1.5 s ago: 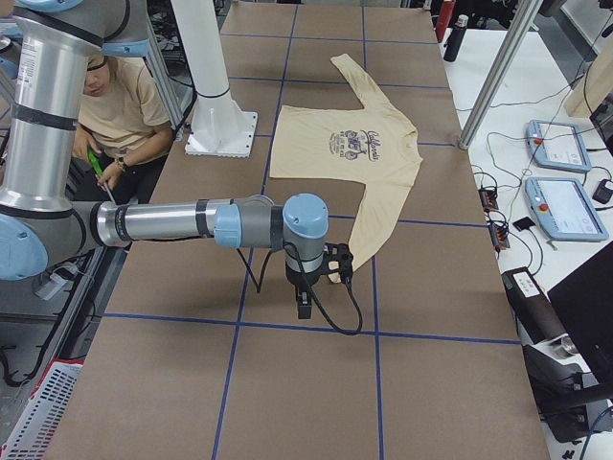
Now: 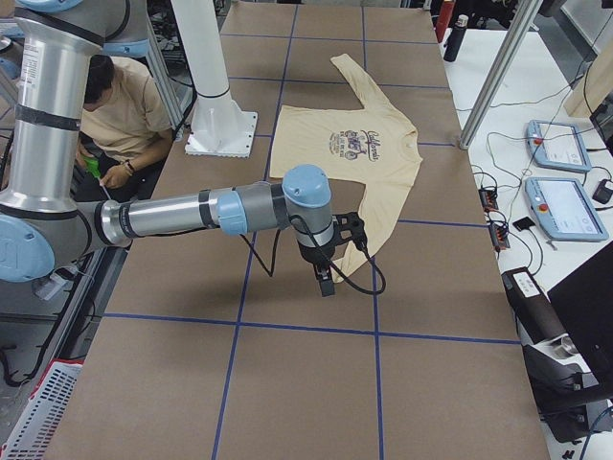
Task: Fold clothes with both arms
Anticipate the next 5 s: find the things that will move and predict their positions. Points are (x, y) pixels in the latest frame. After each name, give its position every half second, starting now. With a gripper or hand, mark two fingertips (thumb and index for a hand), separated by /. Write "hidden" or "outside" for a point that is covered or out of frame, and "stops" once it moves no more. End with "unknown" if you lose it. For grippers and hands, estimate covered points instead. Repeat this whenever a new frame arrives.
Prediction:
hand on the right: (101, 182)/(106, 188) (108, 187)/(113, 193) (115, 193)/(120, 198) (117, 194)/(122, 200) (118, 194)/(124, 201) (119, 195)/(125, 201) outside outside outside outside outside
robot's right gripper: (320, 263)/(328, 293) (344, 253)/(358, 279) (345, 252)/(358, 281) (342, 234)/(351, 262) (342, 240)/(349, 266) (344, 261)/(352, 285) (342, 266)/(349, 286) (340, 271)/(345, 286) (338, 276)/(340, 284) (345, 275)/(345, 276) (365, 241)/(365, 241)

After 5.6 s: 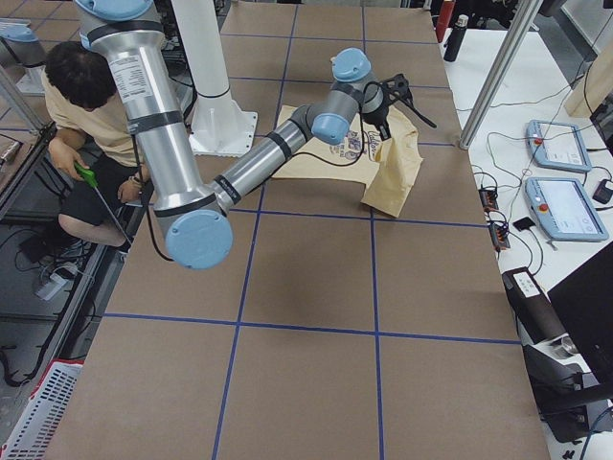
robot's left gripper: outside outside outside outside outside outside (364, 17)/(355, 24) (360, 36)/(354, 44) (356, 45)/(350, 54) (352, 48)/(346, 56) (350, 51)/(346, 57)
robot's right gripper: (388, 136)/(388, 136) (389, 98)/(389, 98) (381, 93)/(381, 93) (378, 85)/(378, 90) (378, 74)/(376, 86) (389, 95)/(388, 108) (377, 142)/(383, 159) (357, 191)/(366, 214) (344, 217)/(354, 242) stops

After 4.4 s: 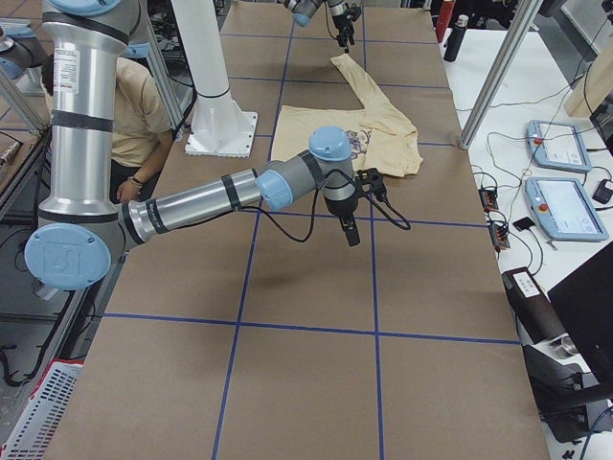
robot's left gripper: (352, 48)/(347, 55) (350, 50)/(346, 56) (348, 53)/(344, 59) (347, 56)/(342, 61) (346, 56)/(342, 61) (345, 59)/(345, 59) (343, 55)/(343, 55) (351, 51)/(351, 51) (361, 61)/(361, 61) (375, 106)/(375, 106) (378, 135)/(378, 135)

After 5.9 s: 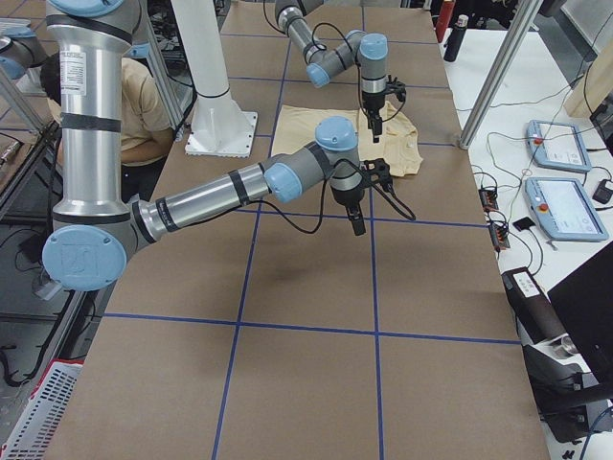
robot's left gripper: (371, 131)/(375, 143) (356, 111)/(355, 122) (329, 83)/(324, 92) (304, 85)/(301, 94) (290, 96)/(288, 106) (289, 103)/(288, 110) (287, 105)/(286, 111) stops
robot's right gripper: (351, 208)/(359, 233) (339, 171)/(342, 195) (310, 151)/(309, 172) (290, 149)/(288, 168) stops

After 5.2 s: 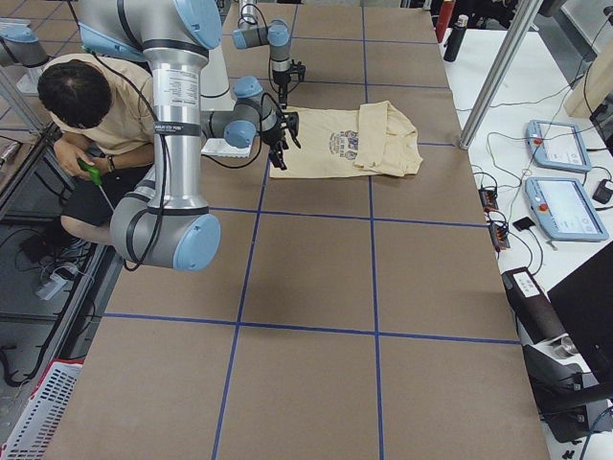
hand on the left: (94, 164)/(89, 176) (94, 164)/(89, 176) (94, 164)/(88, 176) (94, 164)/(88, 175) (86, 164)/(85, 175) (78, 165)/(82, 174) (73, 163)/(79, 174) (68, 162)/(76, 173) (65, 161)/(73, 172) stops
hand on the right: (90, 160)/(90, 173) (91, 161)/(91, 174) (93, 161)/(92, 175) (94, 162)/(93, 176) (86, 156)/(85, 172) (79, 152)/(77, 168) (74, 156)/(72, 169) (69, 160)/(68, 171) (65, 160)/(62, 171) (62, 159)/(56, 171) (62, 158)/(56, 170)
robot's right gripper: (287, 150)/(285, 169) (287, 151)/(285, 170) (287, 151)/(285, 169) (286, 152)/(285, 171) (290, 155)/(288, 173) (279, 164)/(278, 173) (277, 171)/(276, 177) (277, 172)/(276, 178) stops

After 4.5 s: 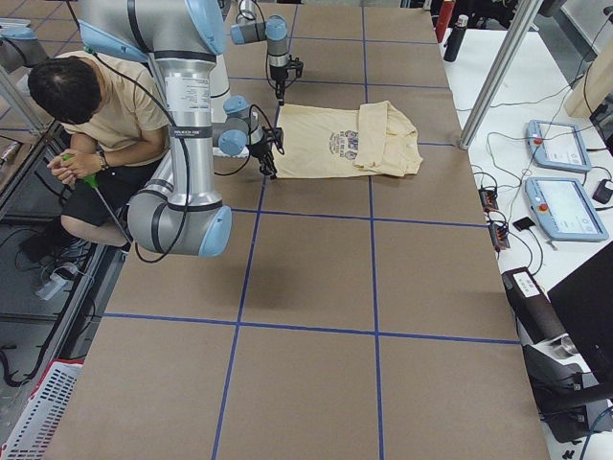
pale yellow long-sleeve shirt: (348, 143) (348, 142) (336, 138) (319, 132) (314, 131) (323, 136) (330, 137) (333, 137) stops
hand on the right: (62, 159)/(56, 171) (62, 158)/(56, 170) (65, 163)/(61, 178) (70, 172)/(69, 192) (71, 174)/(70, 192) (78, 172)/(75, 182) (101, 177)/(103, 185) (115, 181)/(119, 188) (118, 183)/(121, 189) stops
robot's left gripper: (282, 107)/(282, 107) (282, 107)/(282, 107) (277, 94)/(277, 94) (258, 64)/(258, 64) (266, 73)/(266, 73) (303, 80)/(303, 80) (328, 69)/(328, 70) (345, 86)/(345, 86) (353, 96)/(353, 96) (356, 83)/(354, 90) (340, 83)/(337, 93)
robot's right gripper: (275, 174)/(275, 178) (275, 175)/(275, 176) (273, 153)/(273, 154) (247, 126)/(247, 126) (269, 124)/(269, 124) (314, 131)/(314, 131) (341, 133)/(341, 133) (353, 143)/(353, 143) (363, 157)/(362, 159) (369, 146)/(368, 160) (368, 146)/(367, 163)

